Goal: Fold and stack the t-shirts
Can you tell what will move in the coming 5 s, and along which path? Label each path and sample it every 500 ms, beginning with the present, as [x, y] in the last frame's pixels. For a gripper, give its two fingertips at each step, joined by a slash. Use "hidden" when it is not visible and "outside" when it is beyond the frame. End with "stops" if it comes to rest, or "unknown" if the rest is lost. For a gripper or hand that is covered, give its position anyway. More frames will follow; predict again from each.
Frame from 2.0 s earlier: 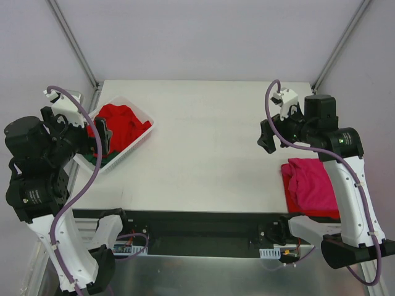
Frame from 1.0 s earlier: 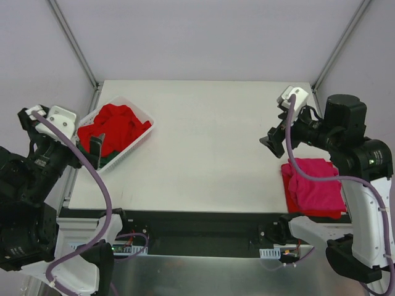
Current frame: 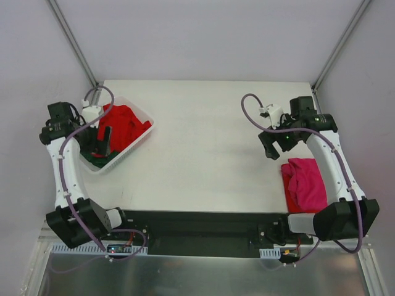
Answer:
red t-shirt: [116, 129] [116, 129] [116, 129] [116, 129] [126, 130] [183, 136] [207, 160] [211, 175] stops
white plastic basket: [113, 134] [113, 134] [113, 134] [113, 134] [113, 134] [113, 134] [111, 134] [107, 133] [106, 132] [110, 124] [116, 117]
green t-shirt: [106, 148] [106, 148] [106, 148] [106, 148] [106, 148] [107, 146] [109, 144] [109, 140] [107, 136] [110, 125] [119, 116]
robot's left gripper: [86, 145]/[110, 150] [92, 110]/[113, 116] [98, 117]/[118, 121] [103, 131]/[122, 134] [111, 127]/[112, 127] [144, 102]/[148, 108] [142, 117]/[158, 138] [119, 120]/[138, 134] [133, 145]/[134, 147] [128, 140]/[129, 142] [123, 135]/[122, 137]
robot's right gripper: [267, 155]/[282, 142] [260, 153]/[275, 141] [256, 151]/[271, 139] [256, 154]/[270, 141] [256, 155]/[269, 142] [253, 156]/[267, 143] [253, 157]/[266, 145] [253, 163]/[265, 149] [253, 167]/[265, 153] [254, 170]/[266, 156] [254, 173]/[266, 159]

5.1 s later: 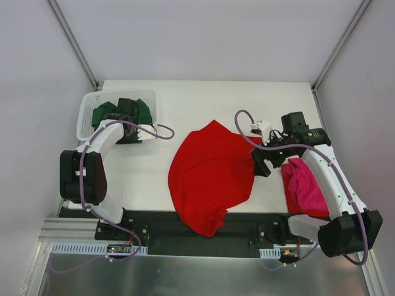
white plastic basket: [117, 116] [119, 115] [120, 113] [119, 108] [118, 102] [117, 96] [115, 92] stops
green t-shirt: [122, 115] [122, 115] [123, 113] [122, 109] [121, 104] [120, 98] [119, 93] stops
robot's left gripper: [122, 130]/[122, 140] [110, 97]/[127, 116] [119, 151]/[141, 153] [114, 139]/[135, 138] [105, 129]/[126, 127] [108, 135]/[129, 133] [96, 120]/[117, 120] [73, 127]/[96, 123] [93, 126]/[113, 124] [100, 115]/[120, 115] [93, 108]/[114, 108]
robot's right gripper: [254, 173]/[266, 160] [253, 173]/[265, 159] [253, 173]/[265, 159] [255, 176]/[266, 162] [256, 179]/[268, 165] [256, 179]/[268, 165] [259, 181]/[271, 168] [259, 181]/[271, 168] [261, 183]/[274, 168] stops

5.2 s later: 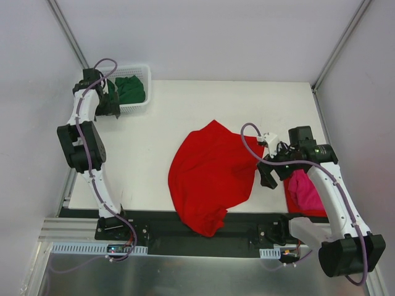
red t-shirt: [211, 175] [211, 175] [211, 175] [211, 175] [211, 175] [211, 175] [211, 175] [212, 174] [223, 163] [232, 154] [233, 152]
robot's left gripper: [97, 119]/[118, 117] [104, 125]/[124, 123] [104, 117]/[124, 116] [108, 131]/[129, 130] [149, 146]/[166, 151] [156, 153]/[171, 161] [154, 152]/[170, 160] [153, 152]/[169, 160] [152, 151]/[168, 160] [154, 150]/[169, 159] [174, 127]/[188, 140]
robot's right gripper: [262, 183]/[275, 169] [261, 183]/[273, 170] [263, 184]/[277, 170] [263, 182]/[277, 168] [252, 172]/[265, 160] [253, 167]/[266, 156] [252, 162]/[257, 158] [253, 158]/[253, 158] [279, 98]/[280, 97] [266, 133]/[283, 113] [258, 148]/[272, 132]

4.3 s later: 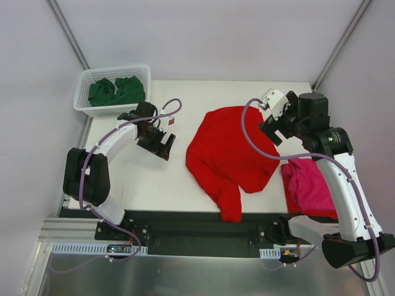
red t-shirt: [232, 154] [233, 153] [233, 152] [227, 149] [203, 138] [183, 137] [193, 153] [193, 153] [193, 153] [193, 153] [195, 157]
robot's left gripper: [153, 150]/[168, 159] [166, 137]/[180, 149] [184, 142]/[197, 155] [192, 156]/[192, 156] [182, 89]/[183, 90] [216, 113]/[219, 138] [136, 76]/[154, 94] [140, 135]/[156, 148] [124, 145]/[143, 155] [120, 148]/[140, 157] [120, 148]/[139, 157]
robot's right gripper: [269, 130]/[286, 111] [260, 144]/[274, 126] [258, 158]/[270, 143] [256, 162]/[268, 148] [257, 165]/[269, 150] [261, 163]/[274, 150] [254, 158]/[267, 145] [226, 154]/[235, 139] [212, 147]/[217, 139] [204, 155]/[207, 149] [213, 166]/[213, 166]

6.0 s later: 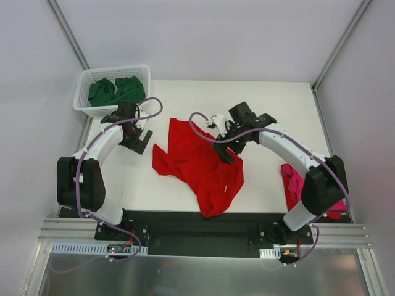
red t-shirt: [200, 166] [200, 166] [200, 166] [200, 166] [199, 163] [196, 145] [206, 148] [207, 149] [207, 150] [207, 150] [209, 160]
robot's left gripper: [121, 142]/[140, 152] [120, 145]/[139, 154] [121, 146]/[140, 156] [121, 147]/[141, 156] [122, 148]/[141, 158] [127, 147]/[146, 156] [172, 136]/[184, 150] [164, 146]/[177, 160] [160, 155]/[172, 168] [165, 163]/[166, 163] [161, 172]/[162, 173]
robot's right gripper: [222, 162]/[231, 147] [221, 174]/[229, 160] [217, 178]/[222, 165] [218, 174]/[221, 163] [217, 146]/[217, 146] [238, 103]/[238, 103] [248, 110]/[248, 110] [246, 121]/[246, 121] [246, 121]/[246, 121] [245, 121]/[245, 121] [252, 136]/[252, 136]

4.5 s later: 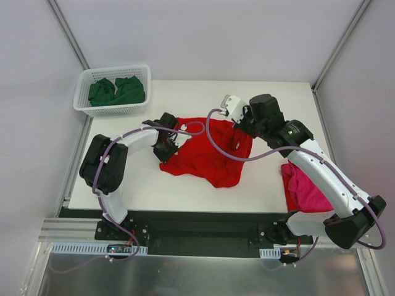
red t-shirt: [207, 150] [209, 160] [209, 173] [207, 156] [206, 138] [206, 138] [207, 138] [208, 128] [202, 120] [192, 128] [190, 129]
robot's left gripper: [165, 163]/[166, 163] [161, 172]/[162, 173] [163, 181]/[163, 182] [145, 103]/[153, 111] [146, 115]/[162, 134] [161, 148]/[171, 163] [166, 132]/[175, 144] [173, 133]/[174, 134] [171, 123]/[172, 124] [165, 140]/[166, 141] [162, 132]/[166, 140]
robot's right gripper: [245, 121]/[245, 121] [252, 136]/[252, 136] [256, 167]/[256, 167] [268, 111]/[281, 103] [254, 136]/[270, 120] [236, 144]/[245, 132] [235, 139]/[243, 131] [239, 131]/[239, 131] [248, 69]/[260, 60] [246, 122]/[259, 110] [242, 133]/[254, 122]

